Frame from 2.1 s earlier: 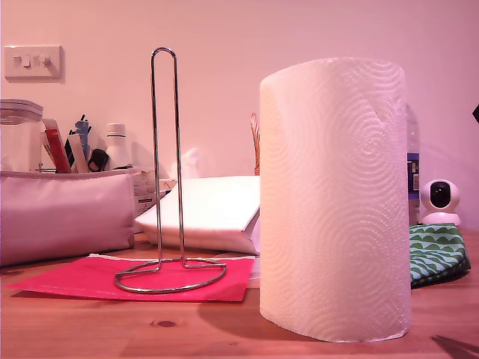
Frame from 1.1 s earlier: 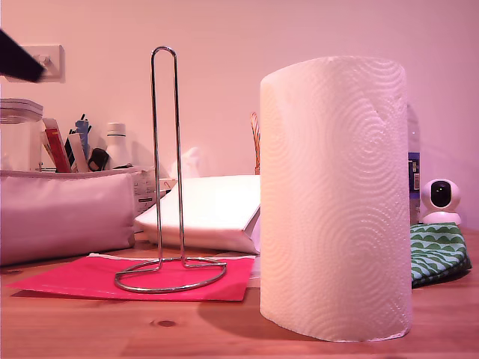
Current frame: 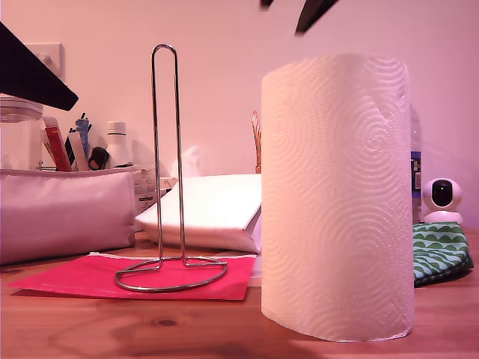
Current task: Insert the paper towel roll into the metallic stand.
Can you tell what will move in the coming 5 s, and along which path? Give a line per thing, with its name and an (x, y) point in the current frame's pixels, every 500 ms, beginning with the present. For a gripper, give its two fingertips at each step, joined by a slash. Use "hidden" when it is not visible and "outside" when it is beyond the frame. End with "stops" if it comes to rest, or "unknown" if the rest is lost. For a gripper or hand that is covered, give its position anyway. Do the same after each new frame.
white paper towel roll: (335, 199) (335, 199) (331, 199) (327, 199) (323, 198) (321, 176) (319, 163) (317, 151) (315, 146) (315, 146) (319, 147)
left gripper: (76, 100)/(71, 107) (76, 101)/(71, 108) (76, 101)/(71, 108) (76, 100)/(72, 106) (78, 97)/(73, 103) (99, 75)/(95, 81) (113, 130)/(110, 132) (127, 189)/(125, 186) (157, 223)/(154, 218) (174, 240)/(170, 234) (176, 258)/(176, 252)
right gripper: (264, 8)/(299, 34) (265, 59)/(298, 74) (256, 91)/(293, 95) (257, 101)/(288, 100) (263, 103)/(283, 99) (269, 77)/(287, 73) (271, 60)/(290, 57) (274, 45)/(291, 42) (274, 40)/(291, 37) (275, 40)/(292, 37) (278, 42)/(295, 39)

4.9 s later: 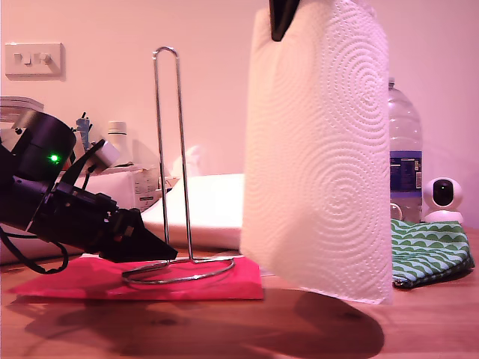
white paper towel roll: (318, 147) (329, 146) (340, 149) (339, 87) (348, 12) (341, 2) (317, 3) (296, 4) (289, 5) (281, 7) (277, 8)
metal wire stand: (175, 177) (195, 177) (207, 179) (223, 179) (230, 179) (230, 179) (229, 179) (227, 179) (218, 179) (210, 179) (205, 178)
flat red pouch: (148, 279) (162, 289) (170, 301) (181, 310) (187, 313) (187, 313) (187, 313) (184, 312) (174, 311) (163, 309) (157, 308)
left gripper: (174, 257)/(174, 251) (194, 268)/(195, 263) (205, 277)/(207, 272) (220, 285)/(223, 279) (227, 288)/(230, 282) (226, 290)/(229, 284) (226, 291)/(229, 285) (223, 291)/(226, 285) (212, 290)/(216, 284) (201, 289)/(205, 283) (193, 297)/(197, 291)
right gripper: (277, 41)/(294, 38) (286, 46)/(302, 43) (297, 50)/(313, 47) (302, 10)/(318, 7) outside outside outside outside outside outside outside

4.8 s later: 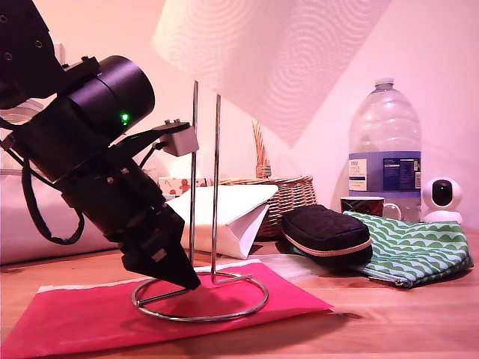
white paper towel roll: (277, 7) (277, 9) (275, 9) (278, 10) (278, 10) (277, 10) (271, 12) (263, 13) (259, 16) (251, 18) (247, 38)
metal wire stand: (204, 179) (205, 178) (206, 179) (207, 178) (207, 178) (207, 178) (205, 178) (201, 178) (198, 178) (192, 178) (189, 178)
flat red pouch: (157, 308) (158, 307) (158, 308) (159, 307) (159, 307) (159, 307) (157, 306) (155, 304) (151, 304) (144, 304) (144, 304)
left gripper: (195, 288)/(199, 283) (190, 310)/(195, 304) (182, 316)/(187, 309) (171, 283)/(178, 277) (145, 243)/(151, 237) (118, 203)/(124, 197) (129, 131)/(132, 126) (149, 52)/(150, 47) (156, 31)/(156, 24) (158, 52)/(158, 45) (159, 58)/(159, 51)

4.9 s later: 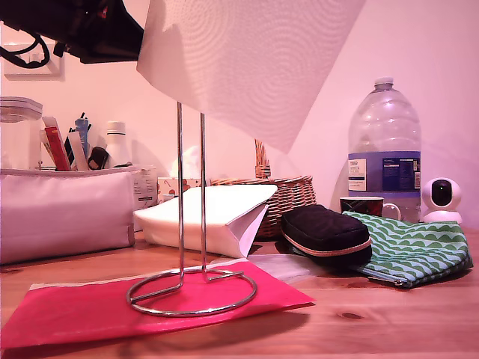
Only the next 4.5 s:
white paper towel roll: (251, 18) (230, 117) (211, 197) (202, 198) stops
metal wire stand: (192, 178) (177, 179) (165, 179) stops
left gripper: (159, 57)/(159, 49) (159, 64)/(159, 57) (159, 70)/(160, 63) (151, 49)/(151, 44) (114, 30)/(116, 24) (95, 32)/(98, 26) (79, 37)/(81, 30) (62, 41)/(64, 33) (45, 46)/(47, 37) (19, 33)/(21, 23)

